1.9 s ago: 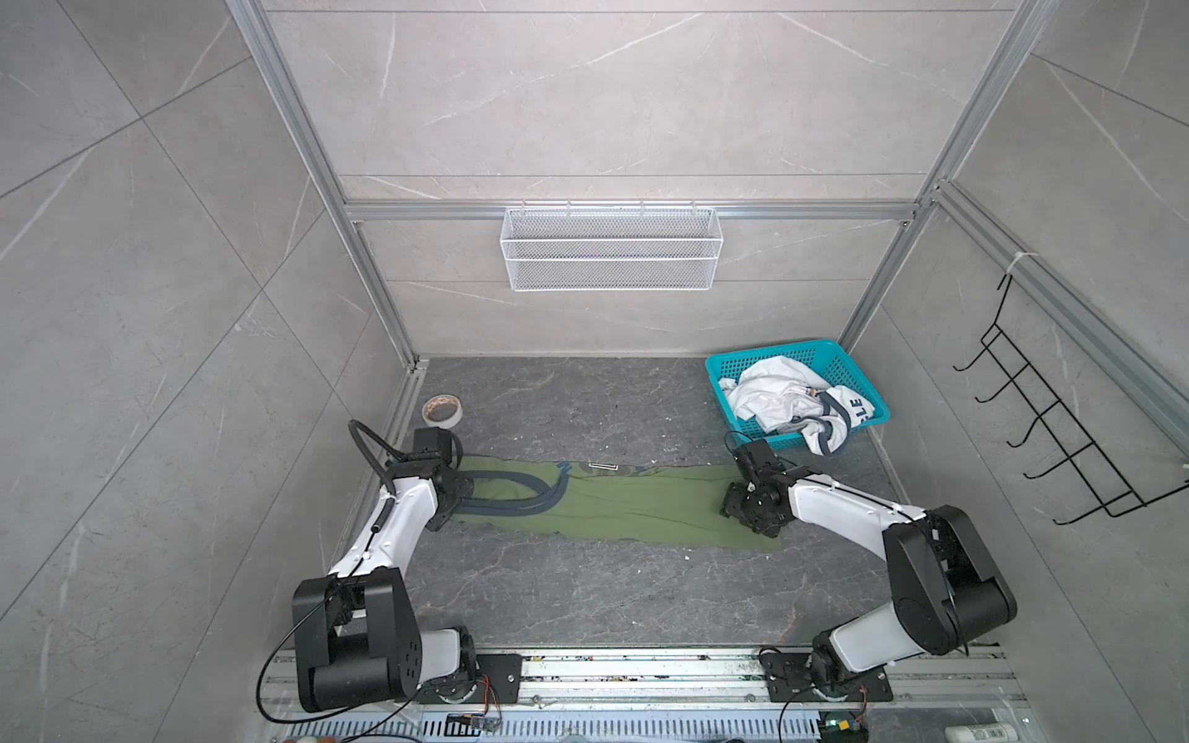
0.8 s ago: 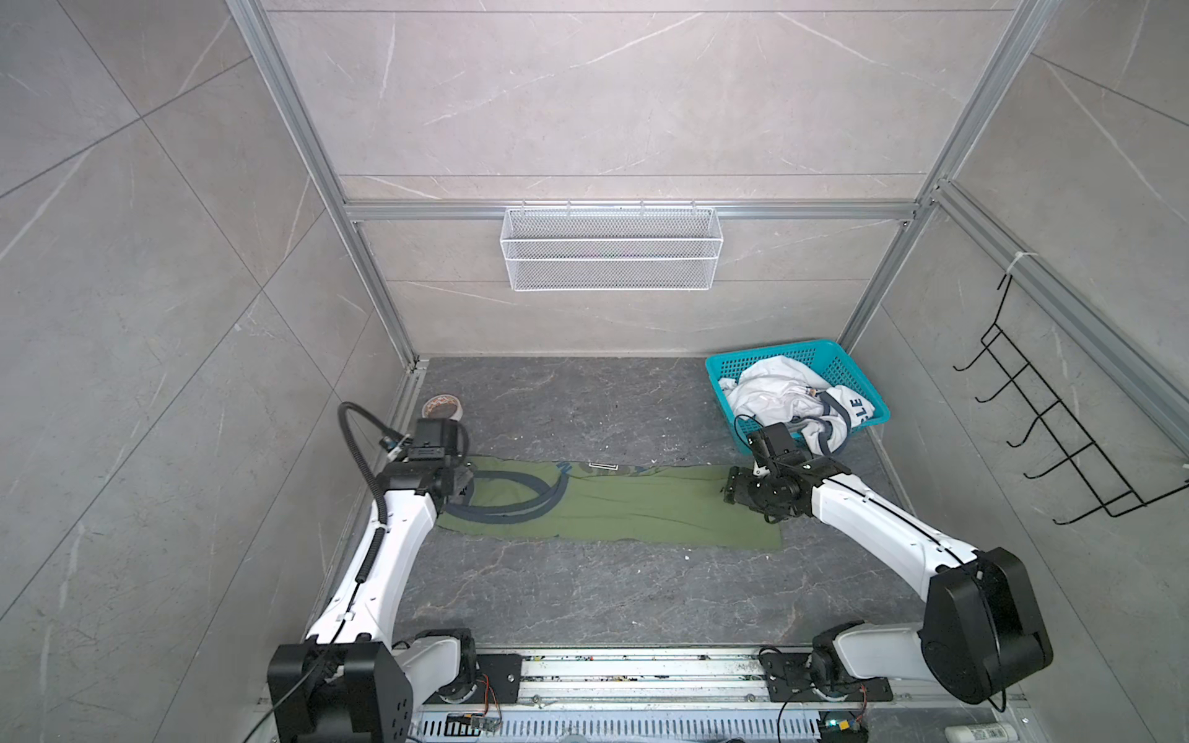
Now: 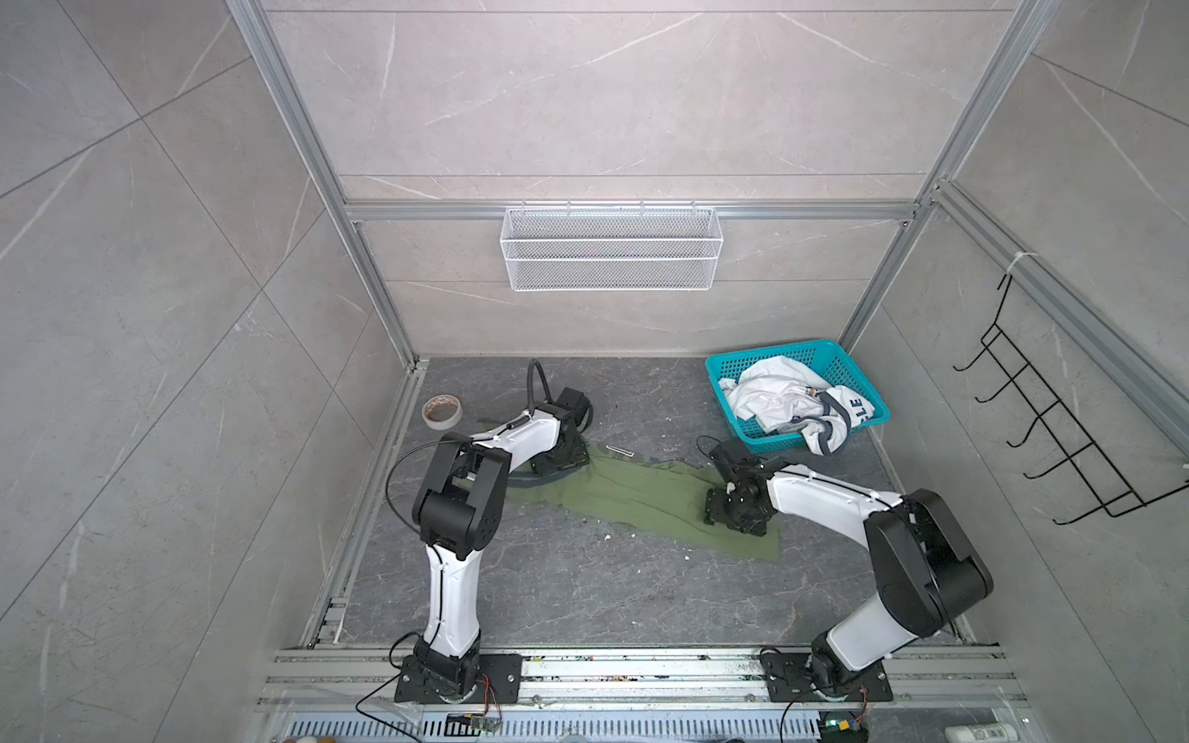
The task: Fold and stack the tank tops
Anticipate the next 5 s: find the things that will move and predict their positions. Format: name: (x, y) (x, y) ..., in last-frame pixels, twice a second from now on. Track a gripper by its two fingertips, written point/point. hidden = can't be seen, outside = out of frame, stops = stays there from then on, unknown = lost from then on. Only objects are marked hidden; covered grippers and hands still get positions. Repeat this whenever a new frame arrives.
robot's left gripper: (547, 467)/(578, 459) (587, 424)/(620, 428) (586, 415)/(620, 410) (598, 441)/(627, 438) (600, 426)/(629, 427) (608, 413)/(639, 415) (608, 418)/(639, 420) (613, 421)/(644, 424) (588, 431)/(625, 428) (555, 566)/(587, 557) (578, 617)/(606, 607)
robot's right gripper: (709, 520)/(740, 528) (687, 565)/(720, 571) (720, 527)/(758, 534) (712, 556)/(748, 558) (643, 592)/(679, 586) (653, 577)/(691, 571) (657, 597)/(690, 589) (643, 617)/(674, 606) (674, 566)/(708, 566) (692, 596)/(716, 601) (685, 605)/(701, 611)

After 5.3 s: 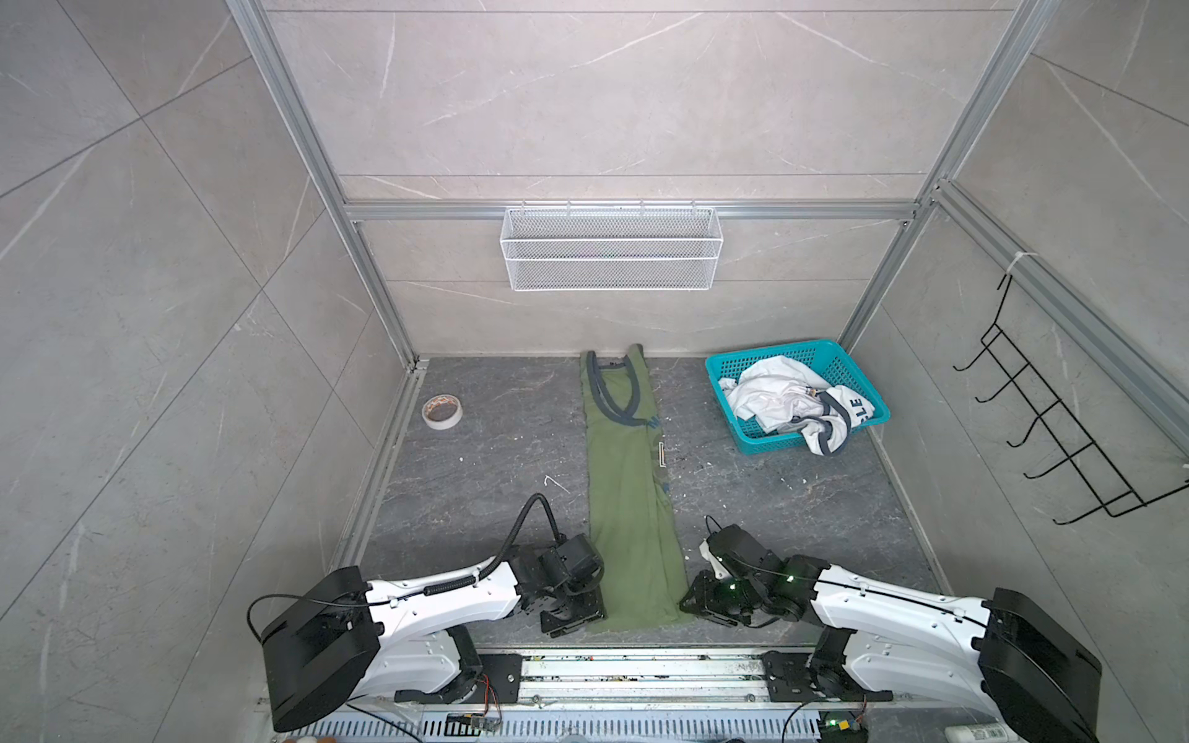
green tank top: (630, 496) (630, 496) (630, 487) (628, 454) (626, 438) stops
robot's left gripper: (584, 623)/(608, 614) (599, 621)/(604, 619) (610, 575)/(611, 575) (601, 477)/(601, 477) (598, 428)/(599, 427) (593, 428)/(608, 420) (565, 448)/(596, 434) (578, 504)/(601, 493) (591, 505)/(605, 497) (597, 506)/(603, 503) (601, 512)/(602, 512)
robot's right gripper: (681, 609)/(693, 614) (684, 624)/(685, 624) (677, 590)/(678, 590) (667, 490)/(668, 490) (655, 442)/(655, 442) (645, 433)/(661, 438) (666, 453)/(692, 459) (667, 503)/(687, 510) (661, 504)/(673, 509) (664, 510)/(665, 510) (670, 514)/(671, 514)

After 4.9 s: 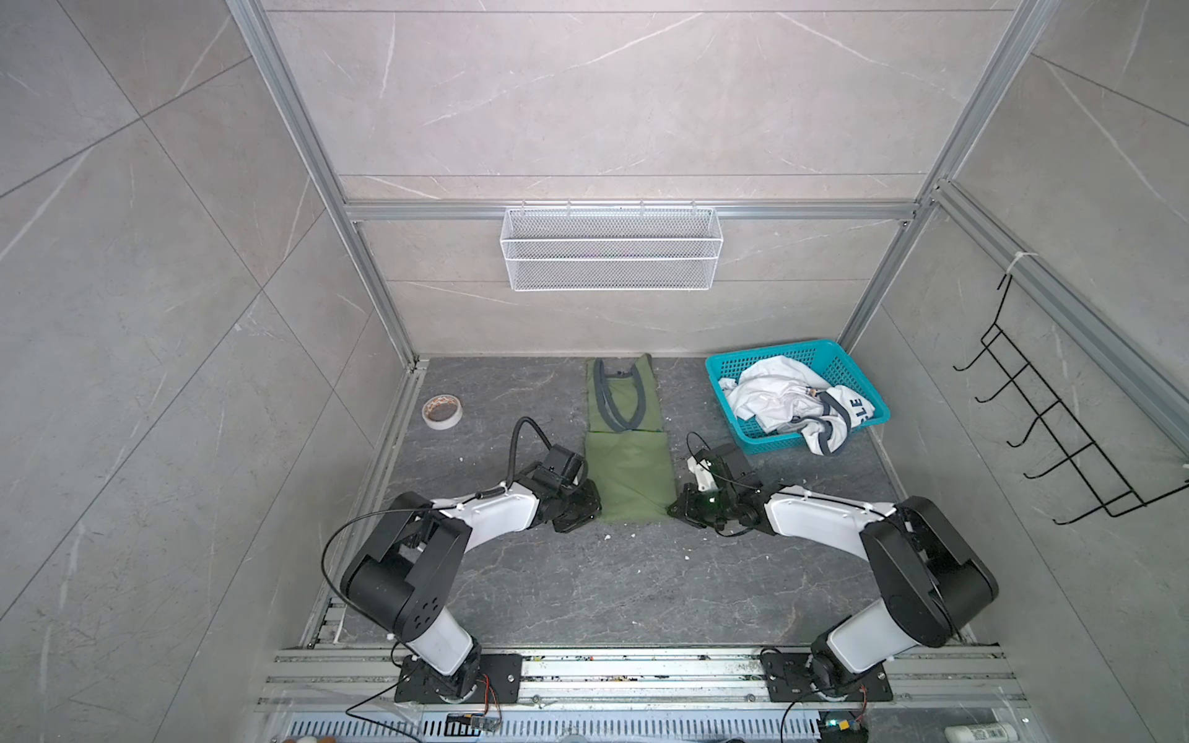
green tank top: (628, 442) (628, 449) (628, 449) (626, 442) (621, 435) (621, 435) (621, 435) (616, 428) (609, 421) (599, 417) (589, 412)
robot's left gripper: (601, 510)/(601, 509) (601, 507)/(601, 507) (594, 447)/(594, 446) (592, 405)/(592, 405) (589, 395)/(592, 391) (567, 382)/(584, 365) (608, 406)/(621, 400) (600, 395)/(614, 387) (572, 386)/(599, 373) (619, 426)/(655, 425) (599, 441)/(632, 446)
robot's right gripper: (669, 513)/(669, 513) (683, 510)/(683, 510) (667, 446)/(668, 446) (659, 412)/(659, 412) (649, 398)/(652, 400) (651, 390)/(669, 398) (637, 407)/(649, 411) (632, 400)/(645, 403) (640, 387)/(665, 392) (701, 454)/(736, 461) (720, 495)/(755, 504)

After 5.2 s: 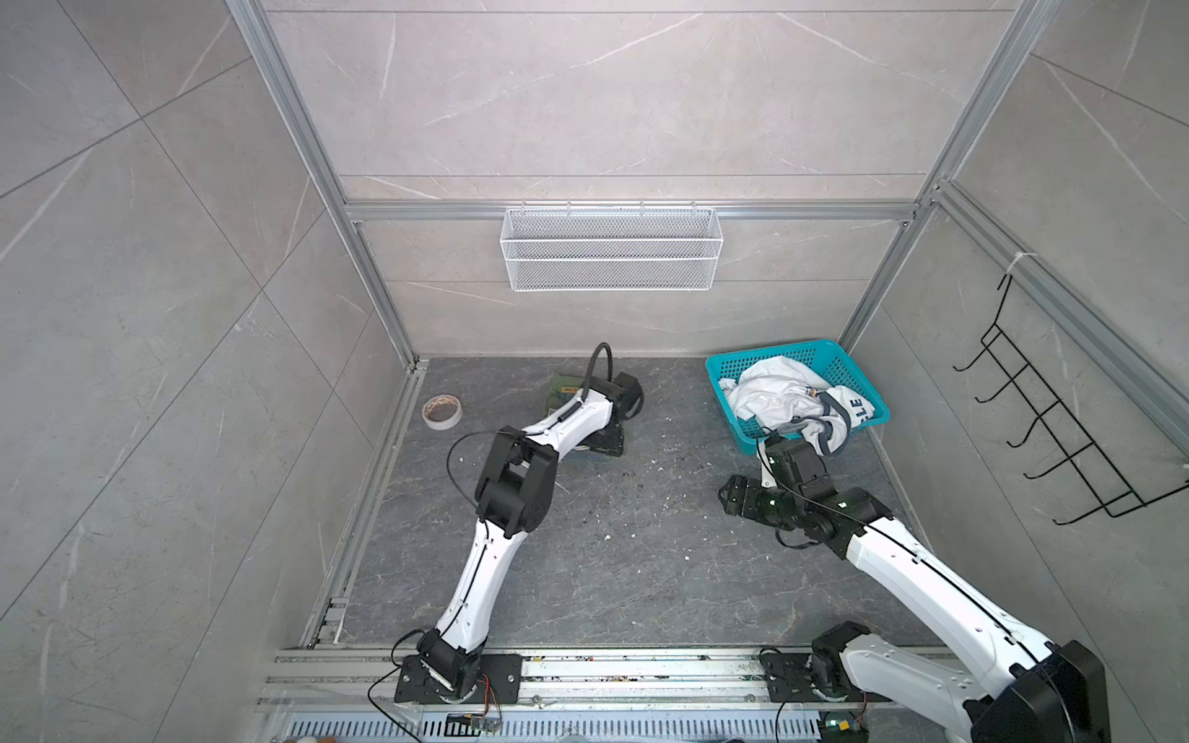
green tank top: (585, 411) (520, 394) (509, 398) (505, 398) (493, 399) stops
robot's left gripper: (571, 440)/(604, 446) (503, 429)/(536, 428) (507, 405)/(543, 403) (517, 400)/(548, 400) (496, 400)/(526, 398) (496, 389)/(535, 383) (494, 452)/(533, 436) (498, 482)/(535, 466) (502, 483)/(537, 468) stops
robot's right gripper: (719, 494)/(754, 504) (720, 494)/(754, 504) (719, 499)/(754, 509) (721, 505)/(756, 515) (723, 508)/(757, 519) (733, 467)/(771, 478) (716, 402)/(755, 410) (739, 385)/(772, 397) (736, 392)/(763, 408) (744, 402)/(744, 403) (734, 388)/(735, 388)

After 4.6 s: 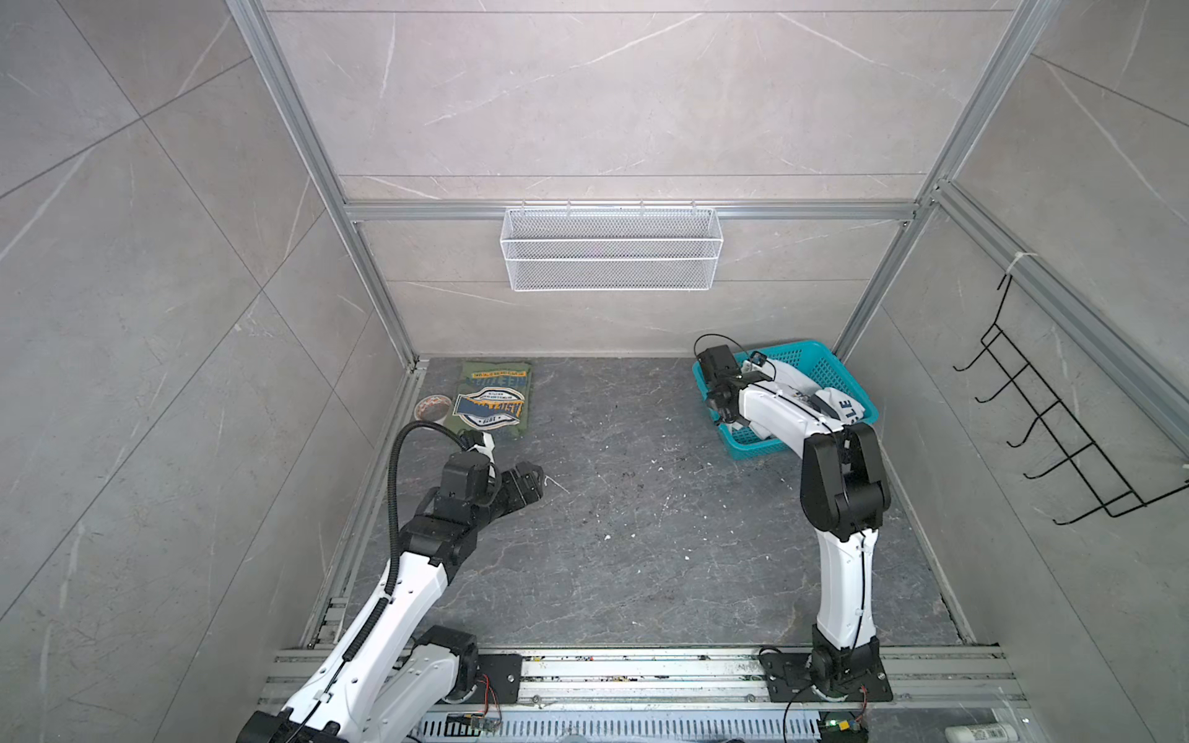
white tank top with navy trim: (790, 403) (777, 401) (732, 390) (651, 441) (648, 516) (656, 520) (658, 520) (658, 520) (655, 522) (628, 526) (591, 530)
robot's left gripper: (504, 485)/(539, 470) (506, 488)/(541, 473) (503, 487)/(537, 473) (473, 493)/(510, 473) (510, 505)/(545, 489) (621, 469)/(659, 470) (665, 456)/(696, 459) (679, 466)/(688, 467) (677, 469)/(678, 469) (523, 473)/(523, 473) (463, 524)/(463, 524)
robot's right gripper: (737, 403)/(738, 404) (737, 382)/(738, 383) (720, 331)/(721, 331) (595, 375)/(596, 375) (695, 481)/(723, 481) (728, 496)/(761, 502) (772, 509)/(806, 520) (773, 514)/(807, 524) (769, 514)/(804, 524) (720, 503)/(753, 508) (634, 495)/(663, 496)

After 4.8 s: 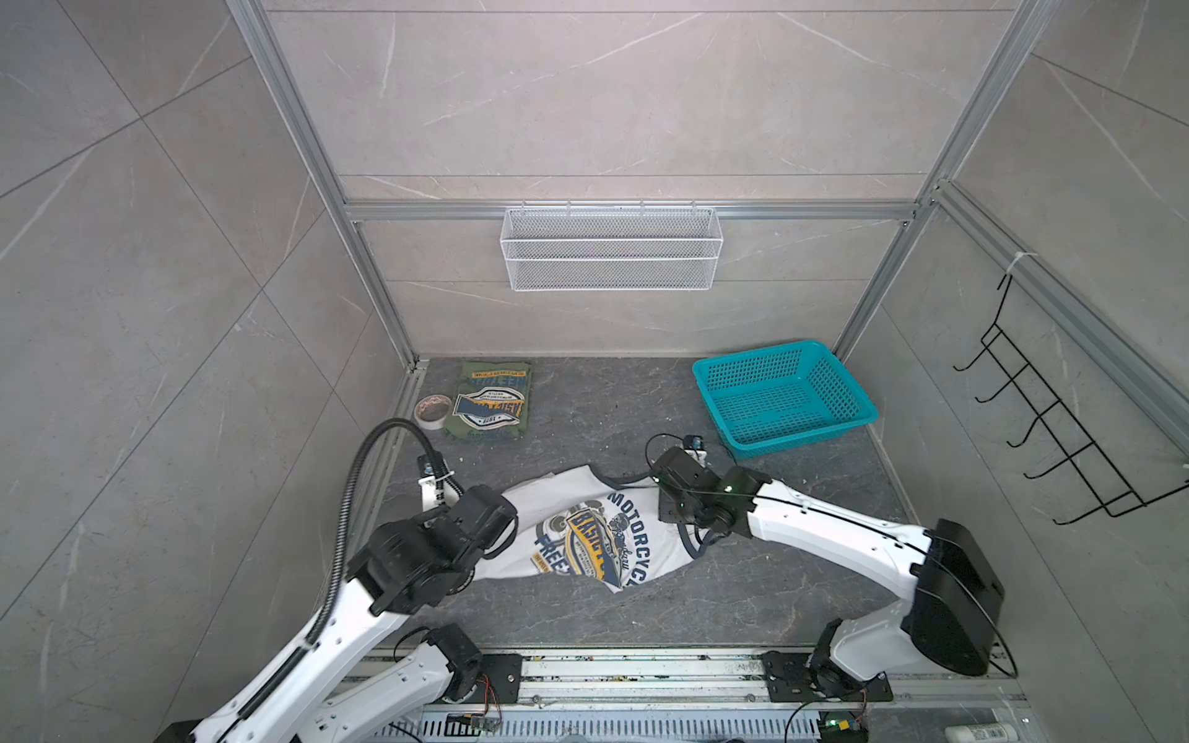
white tank top with navy trim: (591, 529) (591, 531) (591, 533) (591, 533) (594, 490) (589, 478) (593, 399) (591, 349) (587, 442) (595, 426) (602, 412)
robot's left gripper: (455, 514)/(455, 514) (463, 521)/(463, 521) (463, 524)/(463, 524) (463, 524)/(463, 524) (446, 476)/(446, 476) (462, 450)/(462, 450) (474, 321)/(475, 321) (452, 351)/(452, 351) (499, 497)/(499, 497) (539, 490)/(539, 490) (562, 473)/(563, 473)
robot's right gripper: (663, 500)/(692, 502) (598, 481)/(625, 480) (578, 463)/(600, 465) (584, 475)/(587, 476) (627, 396)/(628, 397) (668, 424)/(669, 424) (676, 288)/(677, 288) (702, 329)/(703, 329) (681, 499)/(682, 500) (705, 434)/(705, 434) (721, 407)/(722, 407)

